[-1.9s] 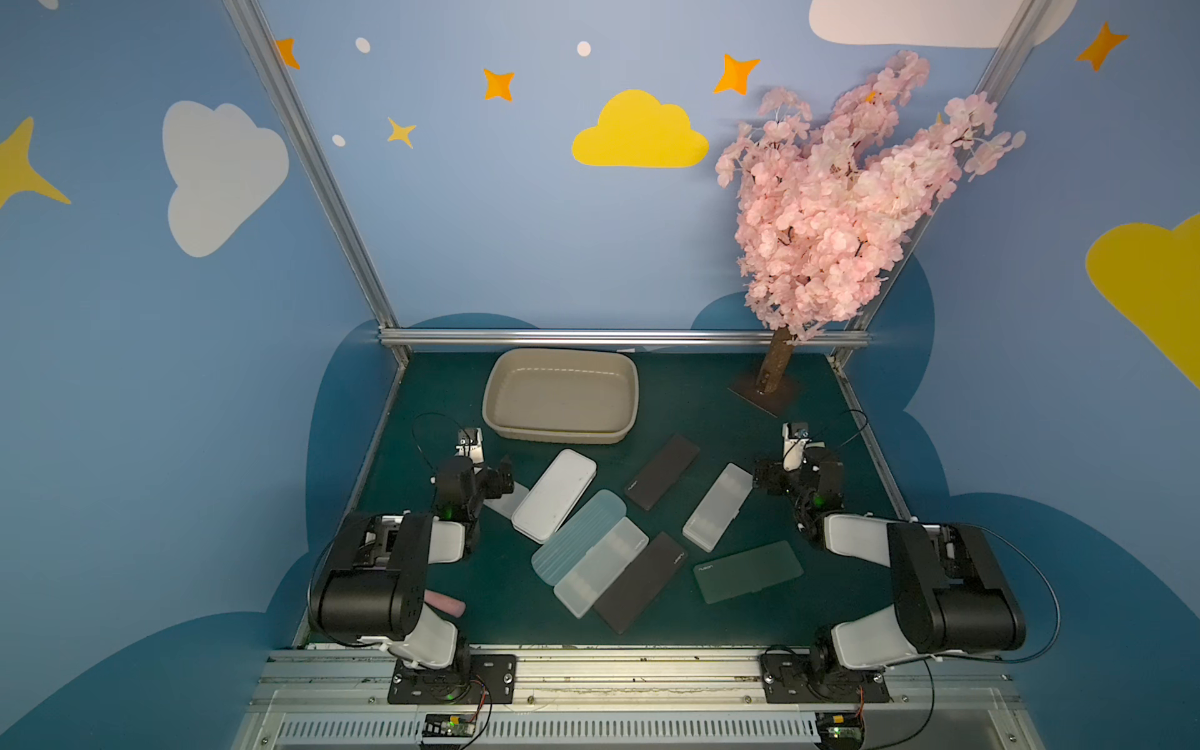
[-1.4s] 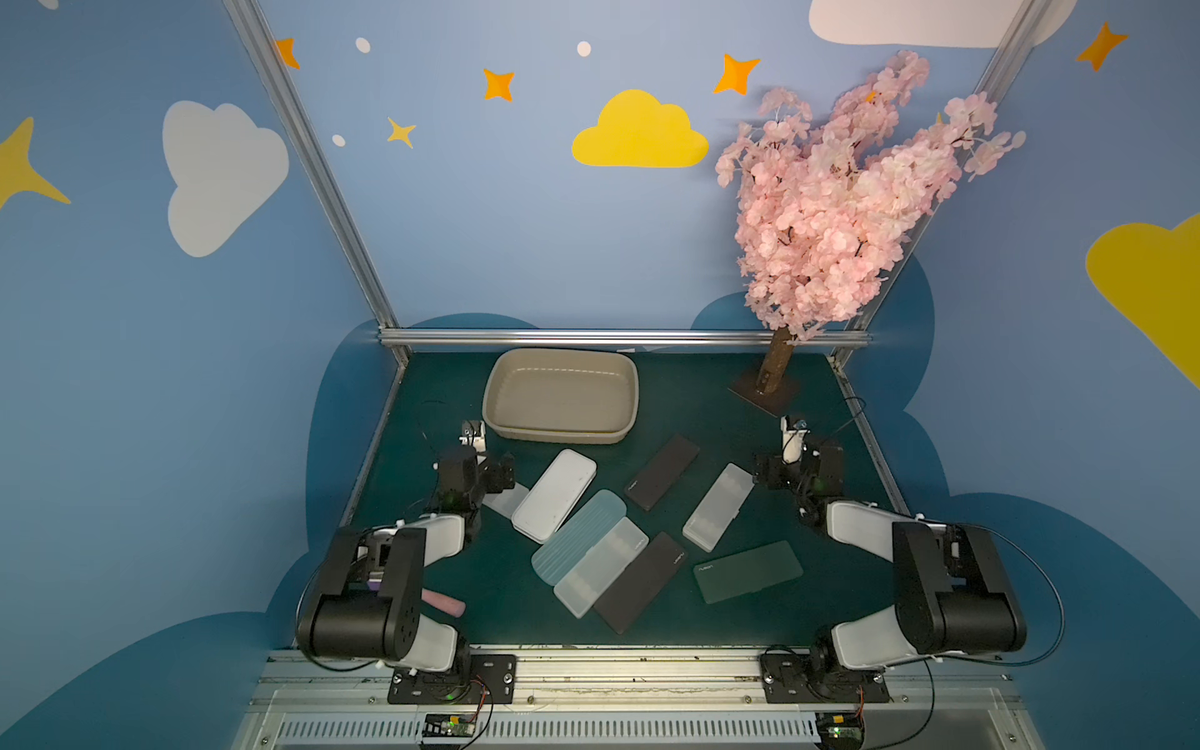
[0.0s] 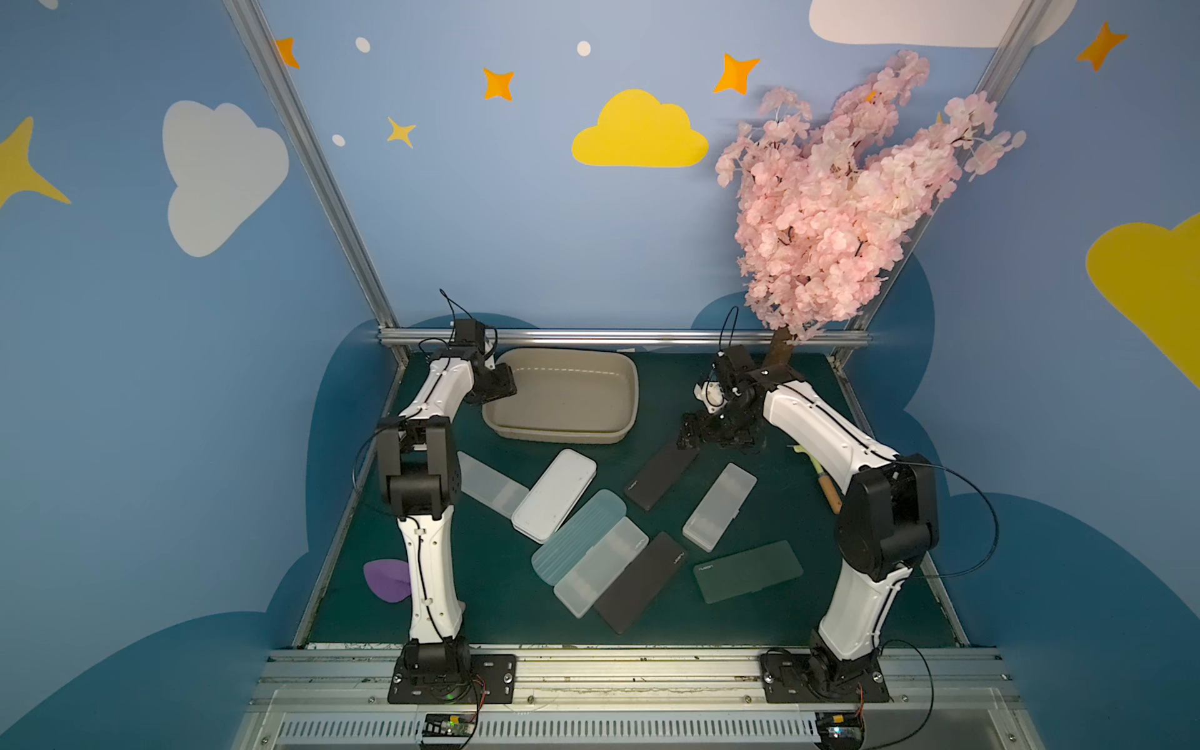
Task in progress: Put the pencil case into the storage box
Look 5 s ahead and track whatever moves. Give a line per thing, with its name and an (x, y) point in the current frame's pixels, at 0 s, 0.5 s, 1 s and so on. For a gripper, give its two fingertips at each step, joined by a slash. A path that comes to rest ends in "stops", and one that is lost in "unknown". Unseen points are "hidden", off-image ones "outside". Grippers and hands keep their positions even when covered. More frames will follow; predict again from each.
beige storage box: (561, 396) (561, 396) (561, 396) (564, 396) (586, 406) (600, 418) stops
left gripper: (480, 397)/(510, 392) (480, 391)/(510, 387) (478, 396)/(505, 394) (484, 414)/(503, 412) (506, 431)/(521, 429) (515, 435)/(534, 434) (494, 434)/(529, 428) (472, 474)/(515, 459) (470, 487)/(512, 472) stops
right gripper: (696, 437)/(744, 442) (700, 437)/(751, 442) (700, 434)/(750, 439) (705, 432)/(756, 439) (709, 437)/(759, 446) (721, 457)/(770, 474) (727, 480)/(776, 503) (703, 489)/(753, 517) (694, 497)/(746, 523) (697, 502)/(744, 522) (693, 486)/(734, 495)

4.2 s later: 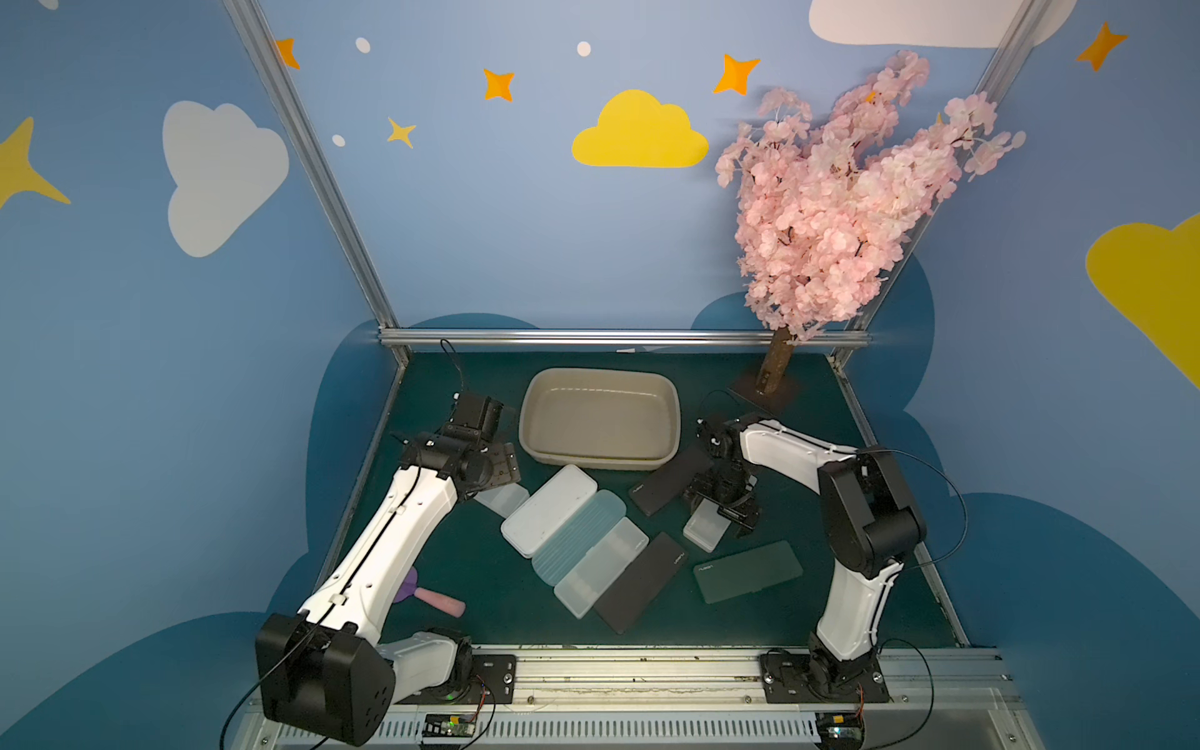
frosted clear pencil case with clasp: (718, 506) (721, 509) (694, 439) (658, 394) (644, 409) (645, 422) stops
right gripper: (694, 499)/(744, 525) (699, 504)/(743, 520) (675, 445)/(716, 451) (640, 407)/(680, 409) (626, 418)/(664, 420) (627, 427)/(666, 430) (638, 414)/(682, 418) (662, 397)/(711, 401) (710, 409)/(760, 415) (714, 411)/(766, 419) (717, 413)/(770, 422)

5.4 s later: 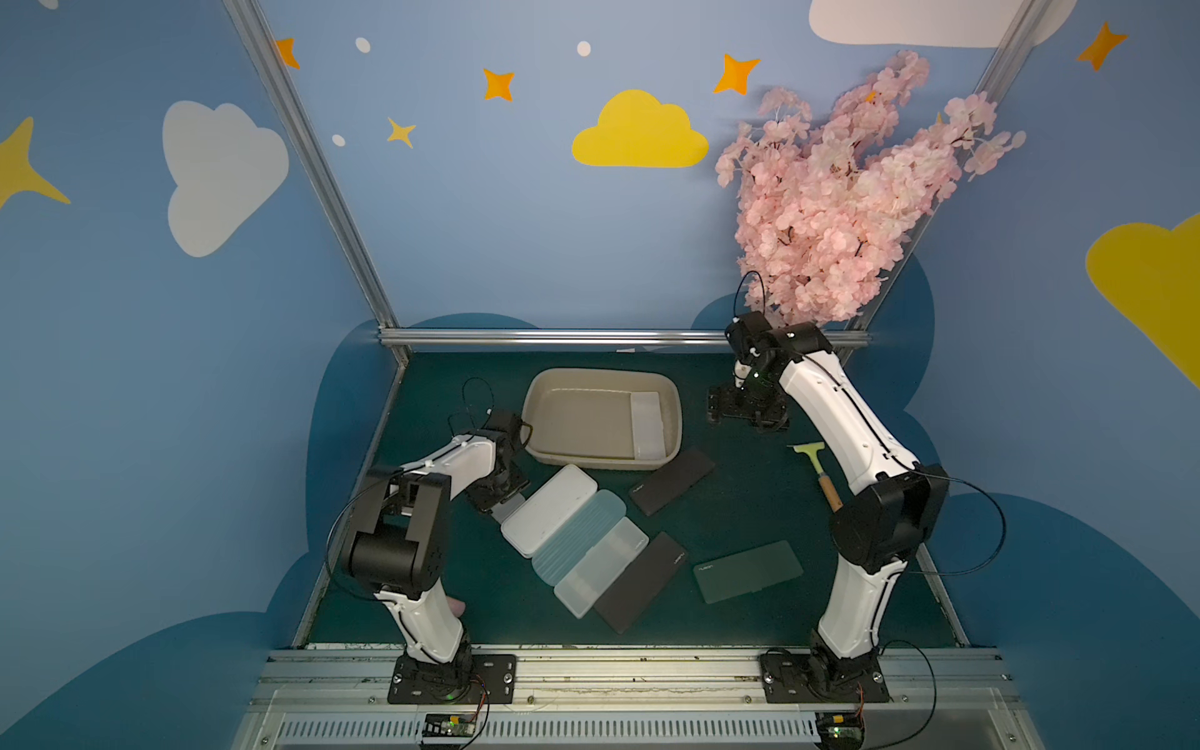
frosted clear pencil case: (487, 486) (475, 453) (522, 394) (582, 390) (602, 409) (610, 422) stops
left gripper: (482, 508)/(512, 486) (465, 477)/(500, 460) (505, 419)/(543, 409) (562, 411)/(601, 406) (583, 424)/(621, 420) (588, 437)/(629, 435) (584, 430)/(622, 427) (580, 419)/(615, 415) (581, 417)/(613, 414) (588, 426)/(617, 422) (572, 407)/(610, 406)
right gripper: (714, 414)/(767, 424) (710, 418)/(762, 427) (711, 425)/(761, 434) (717, 433)/(768, 442) (726, 437)/(776, 444) (727, 440)/(778, 448) (729, 441)/(779, 449) (730, 442)/(781, 451) (732, 444)/(783, 454) stops

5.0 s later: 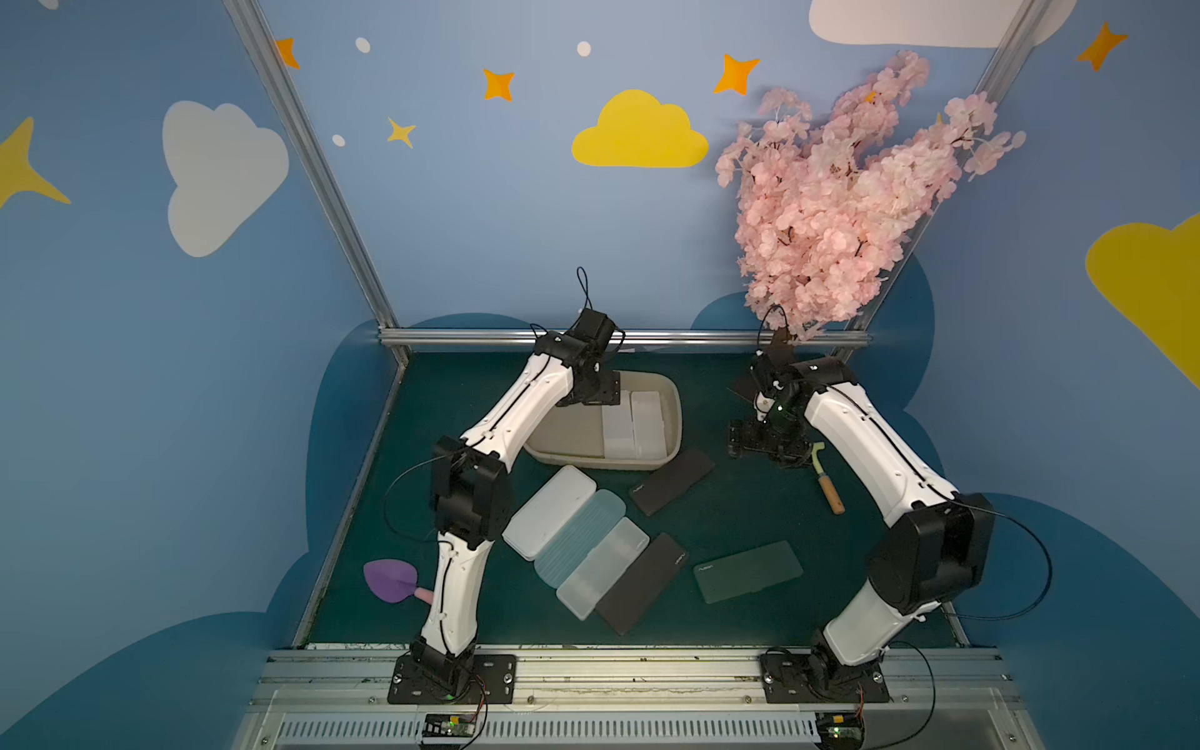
dark green pencil case: (748, 572) (748, 572) (748, 572) (748, 572) (748, 572) (748, 571) (740, 520) (689, 443) (617, 397) (587, 399) (584, 417)
left gripper: (576, 401)/(613, 399) (516, 493)/(561, 495) (504, 507)/(552, 507) (500, 515)/(549, 514) (499, 517)/(547, 516) (499, 517)/(547, 516) (499, 509)/(546, 509) (483, 495)/(529, 489) (462, 487)/(507, 474) stops
right gripper: (735, 446)/(787, 457) (754, 480)/(804, 512) (737, 522)/(786, 571) (723, 536)/(767, 585) (719, 542)/(756, 588) (724, 550)/(748, 592) (717, 513)/(750, 539) (666, 453)/(709, 463) (599, 417)/(639, 419) (570, 417)/(607, 419) (566, 432)/(604, 434)

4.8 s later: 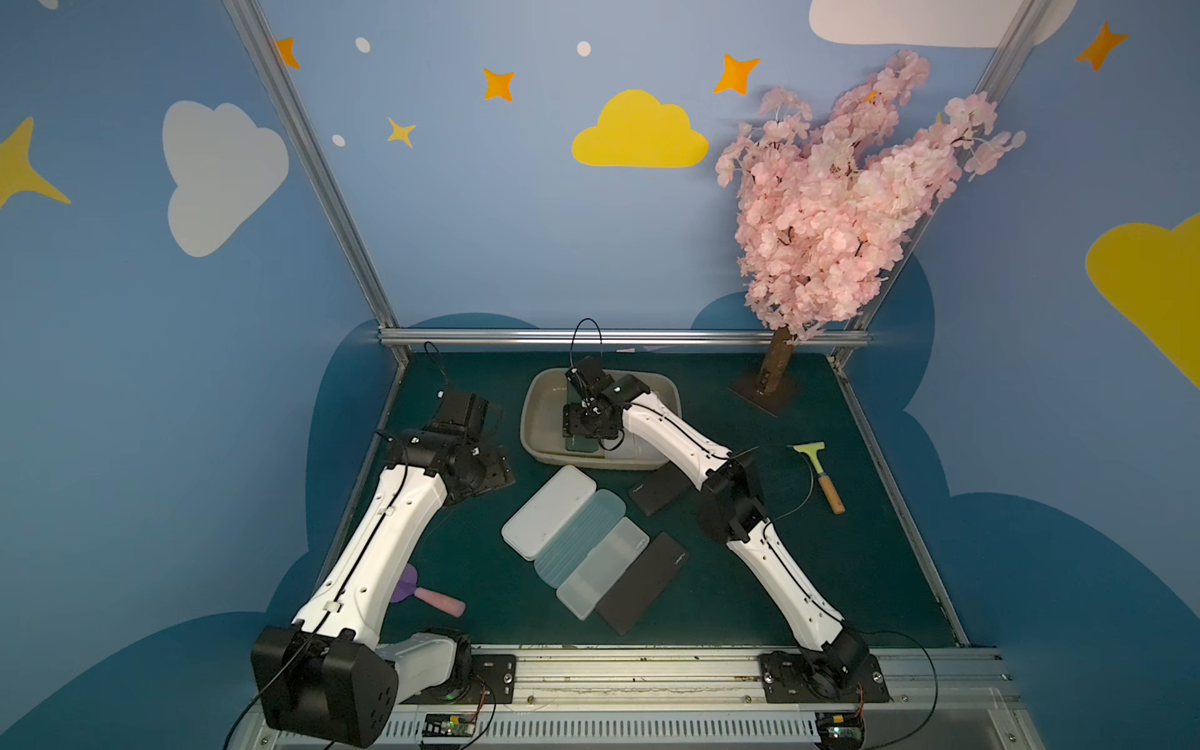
left gripper: (461, 495)/(506, 482) (461, 495)/(506, 482) (469, 494)/(515, 482) (527, 504)/(572, 504) (606, 544)/(649, 557) (621, 561)/(666, 579) (632, 572)/(671, 592) (636, 580)/(674, 601) (644, 590)/(679, 614) (647, 594)/(680, 618) (642, 580)/(675, 602)
right gripper: (566, 429)/(602, 431) (565, 438)/(607, 440) (590, 408)/(637, 411) (676, 423)/(726, 438) (756, 452)/(806, 478) (778, 472)/(829, 504) (787, 497)/(838, 531) (787, 502)/(837, 536) (783, 501)/(834, 534) (780, 501)/(831, 533) (775, 495)/(826, 526)

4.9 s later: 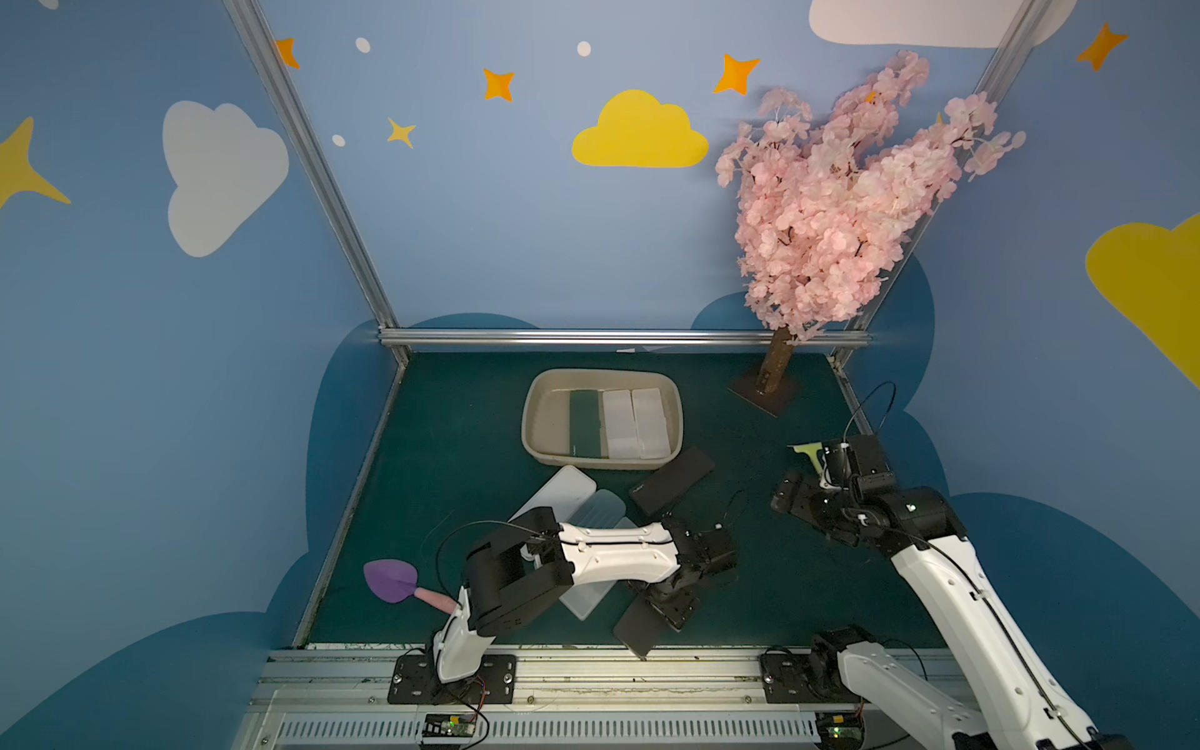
black pencil case with logo: (662, 604) (624, 507) (587, 411) (566, 401) (557, 407) (556, 418) stops
left gripper: (651, 598)/(682, 622) (607, 508)/(645, 520) (564, 418)/(607, 418) (549, 403)/(587, 404) (542, 408)/(577, 410) (541, 418)/(576, 420) (540, 422)/(579, 423) (546, 410)/(586, 410) (529, 412)/(569, 411) (497, 434)/(539, 430) (471, 469)/(516, 461)
right gripper: (778, 501)/(829, 532) (764, 472)/(815, 502) (750, 444)/(801, 472) (740, 436)/(791, 463) (738, 434)/(789, 460) (741, 437)/(793, 463) (741, 439)/(794, 465) (739, 439)/(792, 465) (717, 448)/(766, 480) (677, 460)/(721, 499) (623, 463)/(668, 493)

